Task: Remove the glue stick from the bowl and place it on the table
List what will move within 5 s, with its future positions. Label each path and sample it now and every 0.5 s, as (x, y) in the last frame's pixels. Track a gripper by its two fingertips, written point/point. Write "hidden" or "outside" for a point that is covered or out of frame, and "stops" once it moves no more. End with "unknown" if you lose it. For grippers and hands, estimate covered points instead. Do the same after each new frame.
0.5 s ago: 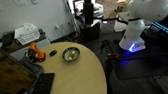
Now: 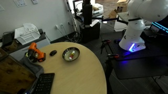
glue stick: (72, 55) (72, 55) (72, 55) (72, 55) (72, 55) (72, 55) (72, 55) (72, 55) (72, 55) (72, 60) (72, 65)
gripper: (85, 23)/(87, 31) (75, 35)/(80, 43) (73, 41)/(80, 46) (71, 41)/(79, 46) (71, 45)/(79, 48) (69, 51)/(76, 52) (68, 55)/(75, 56) (69, 56)/(74, 56) (70, 57)/(72, 58) (69, 57)/(72, 58) (69, 61)/(72, 61)

